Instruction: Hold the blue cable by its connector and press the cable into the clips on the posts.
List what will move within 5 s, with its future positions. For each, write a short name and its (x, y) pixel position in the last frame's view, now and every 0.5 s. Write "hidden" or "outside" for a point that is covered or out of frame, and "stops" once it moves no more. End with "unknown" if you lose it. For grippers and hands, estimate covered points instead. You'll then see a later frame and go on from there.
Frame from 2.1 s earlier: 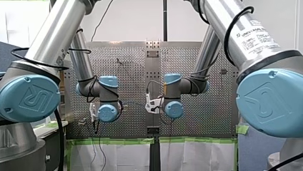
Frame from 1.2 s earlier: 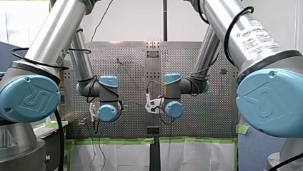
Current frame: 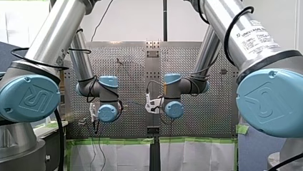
blue cable: (103, 129) (103, 129) (103, 129) (103, 129) (103, 129) (103, 129) (103, 130) (102, 131) (102, 131) (102, 128) (101, 123)
robot's left gripper: (119, 104) (119, 104) (119, 104) (119, 104) (119, 104) (119, 104) (119, 104) (119, 104) (119, 104) (115, 98) (114, 92)
robot's right gripper: (161, 101) (161, 101) (161, 101) (161, 101) (161, 101) (161, 101) (161, 101) (163, 112) (163, 115) (160, 104) (156, 90)

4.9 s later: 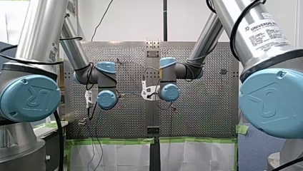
blue cable: (101, 124) (100, 119) (100, 114) (99, 109) (98, 109) (94, 109) (91, 109) (90, 108) (91, 107) (91, 106) (90, 104)
robot's left gripper: (114, 93) (112, 84) (114, 75) (115, 67) (111, 71) (104, 75) (97, 75) (100, 74) (101, 67) (102, 66) (102, 64)
robot's right gripper: (157, 92) (152, 85) (147, 79) (145, 75) (142, 69) (139, 67) (136, 68) (136, 67) (136, 65) (135, 63) (133, 67)

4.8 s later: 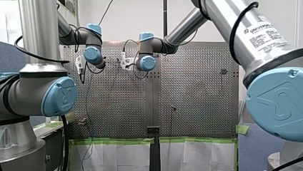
blue cable: (91, 105) (88, 103) (86, 99) (88, 99) (89, 100) (90, 102) (93, 104) (98, 106) (99, 106) stops
robot's left gripper: (102, 64) (94, 62) (95, 54) (98, 56) (102, 58) (102, 61) (104, 62) (106, 64) (108, 63) (110, 61) (111, 61)
robot's right gripper: (134, 66) (133, 66) (133, 65) (134, 64) (136, 64) (138, 64) (140, 63) (142, 64) (143, 64) stops

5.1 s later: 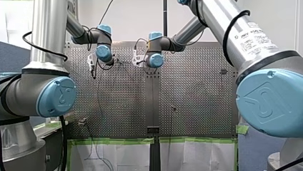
robot's left gripper: (112, 61) (112, 62) (111, 62) (109, 64) (111, 60) (112, 61) (112, 60) (117, 58) (119, 57) stops
robot's right gripper: (144, 62) (146, 62) (149, 63) (150, 63) (150, 63) (150, 64) stops

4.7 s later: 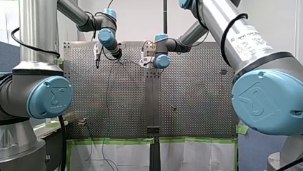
robot's left gripper: (120, 54) (121, 57) (125, 63) (124, 62) (125, 57) (126, 60) (127, 61) (127, 61) stops

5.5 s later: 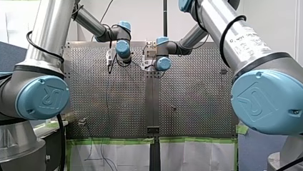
blue cable: (108, 104) (108, 103) (110, 101) (109, 99) (110, 99) (110, 98) (110, 98) (112, 99) (113, 101) (115, 101) (116, 102)
robot's left gripper: (129, 60) (131, 58) (135, 61) (139, 67) (144, 79) (147, 84) (151, 95) (154, 102) (153, 107) (153, 113) (155, 113)
robot's right gripper: (152, 67) (154, 68) (161, 77) (166, 87) (168, 86) (173, 91) (177, 97) (182, 104) (184, 113) (185, 108) (187, 114)

